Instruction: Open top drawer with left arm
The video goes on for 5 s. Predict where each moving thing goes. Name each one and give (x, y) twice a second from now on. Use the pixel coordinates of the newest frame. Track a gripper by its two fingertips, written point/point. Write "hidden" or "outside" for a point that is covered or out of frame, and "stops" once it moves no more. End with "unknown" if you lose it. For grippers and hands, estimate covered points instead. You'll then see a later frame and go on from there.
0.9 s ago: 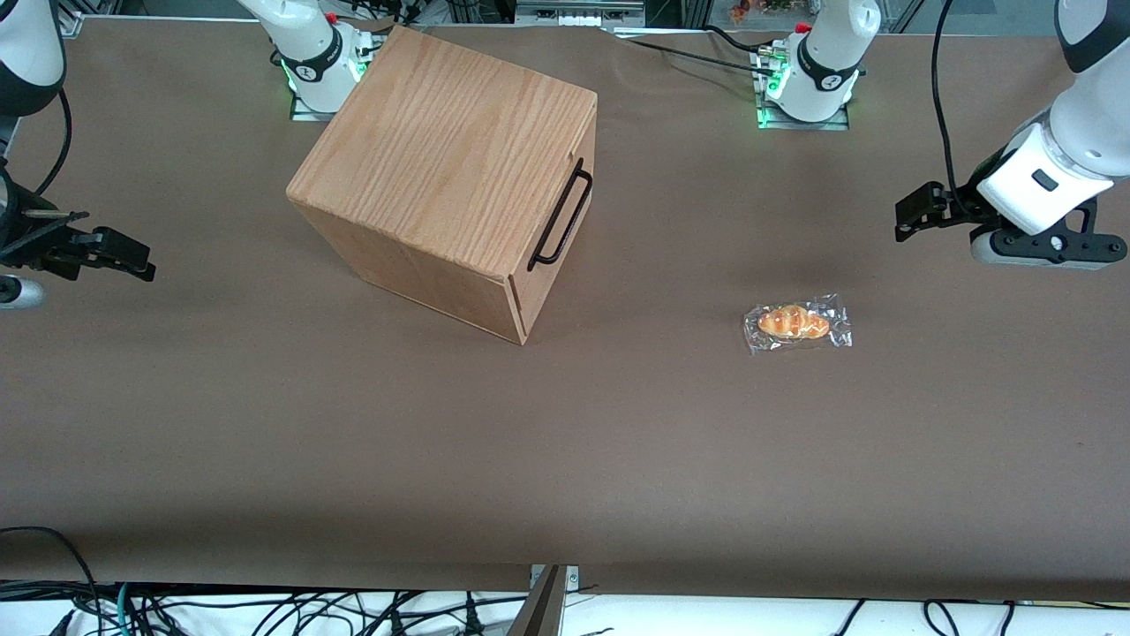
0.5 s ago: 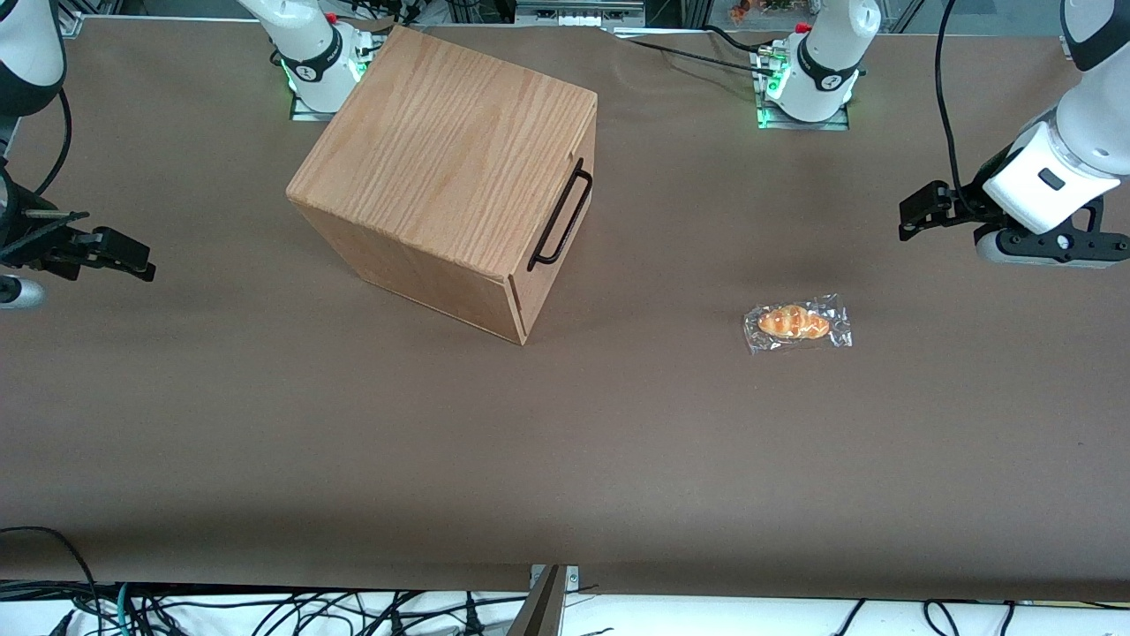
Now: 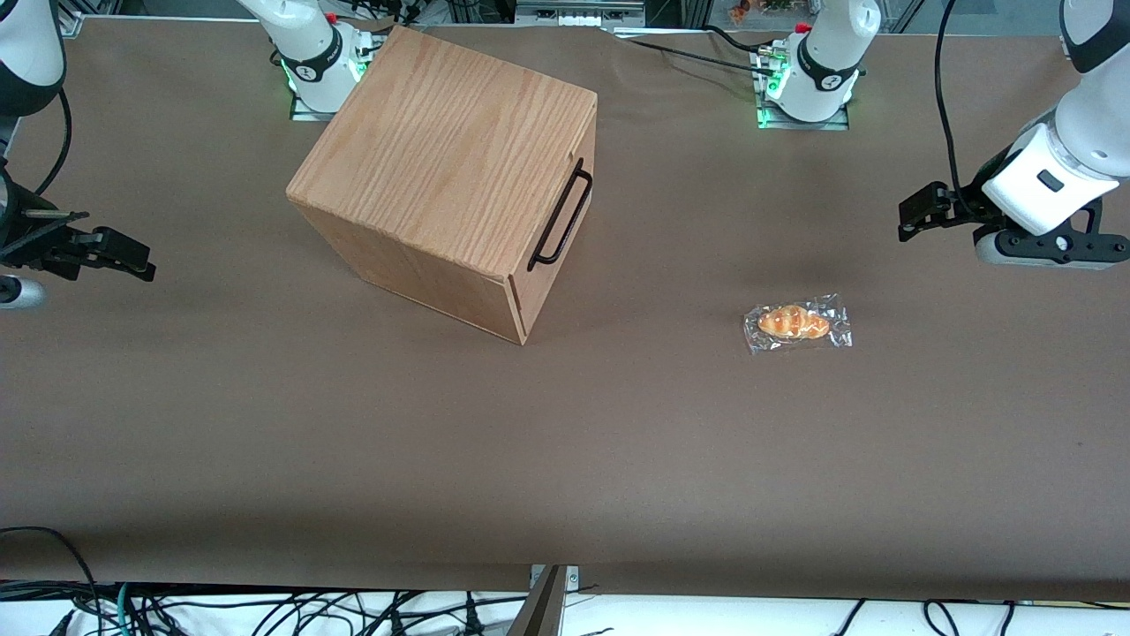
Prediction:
wooden top drawer with black handle: (473, 184) (473, 184) (473, 184) (473, 184) (473, 184) (473, 184) (473, 184) (473, 184) (475, 184) (482, 187) (531, 207)
gripper: (903, 234)/(972, 238) (902, 232)/(971, 236) (897, 226)/(966, 232) (809, 219)/(870, 232) (671, 220)/(727, 239) (608, 226)/(662, 245) (571, 231)/(623, 250) (563, 223)/(612, 244) (564, 220)/(613, 243) (579, 228)/(626, 252) (628, 245)/(675, 272)

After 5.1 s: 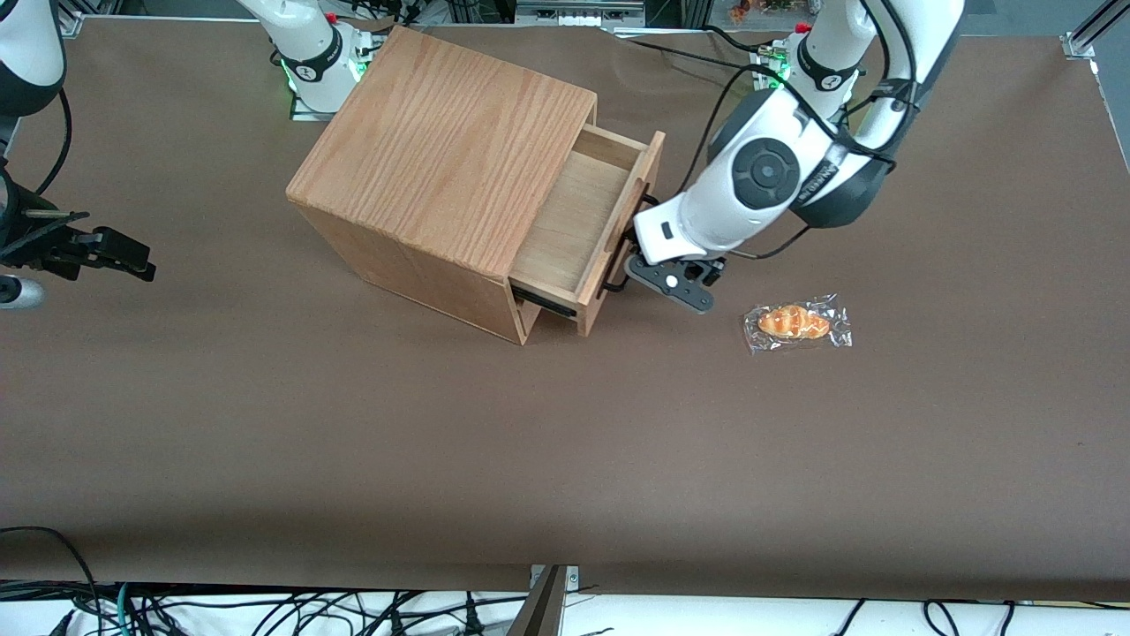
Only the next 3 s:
wooden top drawer with black handle: (540, 210) (581, 226) (616, 239) stops
gripper: (638, 249)/(685, 276) (675, 264)/(721, 292) (711, 279)/(758, 307) (719, 271)/(765, 298) (741, 241)/(787, 269) (821, 224)/(878, 251) (909, 244)/(985, 262)

